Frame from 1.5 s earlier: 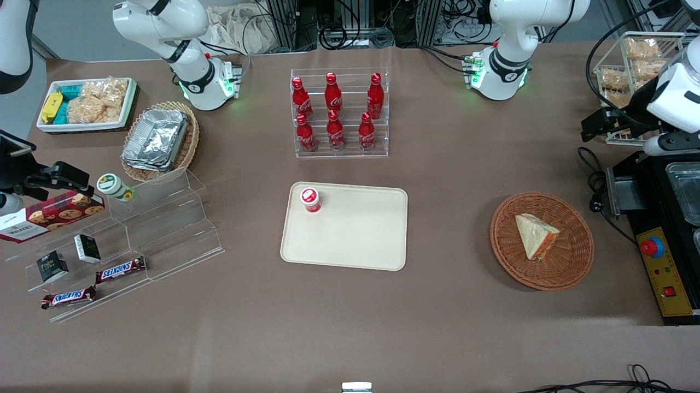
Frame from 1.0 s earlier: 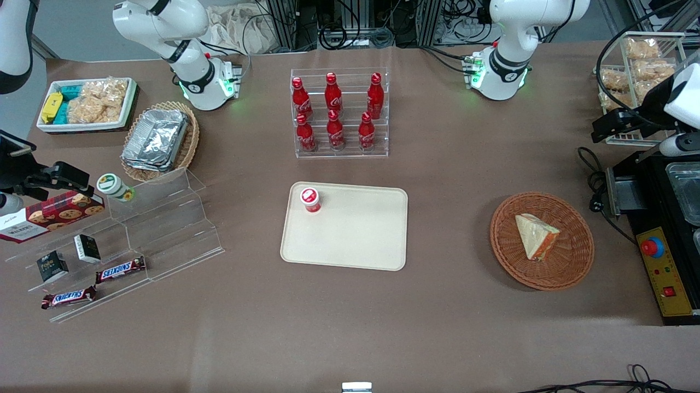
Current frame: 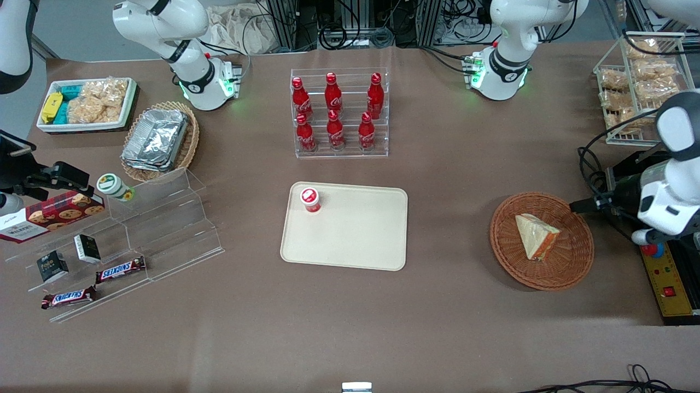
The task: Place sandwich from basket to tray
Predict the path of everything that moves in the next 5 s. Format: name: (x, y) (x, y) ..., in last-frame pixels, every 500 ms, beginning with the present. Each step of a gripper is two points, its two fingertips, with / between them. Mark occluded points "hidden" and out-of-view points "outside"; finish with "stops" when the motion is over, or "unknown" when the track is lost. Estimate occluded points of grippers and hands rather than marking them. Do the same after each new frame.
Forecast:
triangular sandwich: (536, 236) (536, 236) (536, 236) (537, 235) (548, 224) (551, 189) (488, 138) (423, 173) (400, 218) (388, 229) (387, 230)
gripper: (575, 213)/(605, 204) (554, 233)/(582, 225) (539, 247)/(565, 239) (537, 246)/(551, 243) (553, 236)/(560, 235) (569, 194)/(577, 194) (500, 129)/(507, 128) (421, 170)/(428, 169) (406, 227)/(411, 225) (388, 235)/(392, 233) (384, 241)/(398, 235)

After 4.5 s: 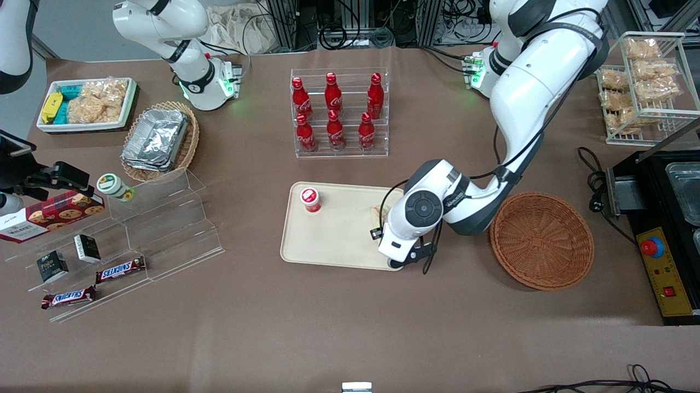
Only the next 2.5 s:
gripper: (387, 235)/(392, 233) (383, 243)/(399, 236) (417, 253)/(443, 230) (500, 246)/(526, 218) (556, 222)/(593, 203) (600, 180)/(643, 171)

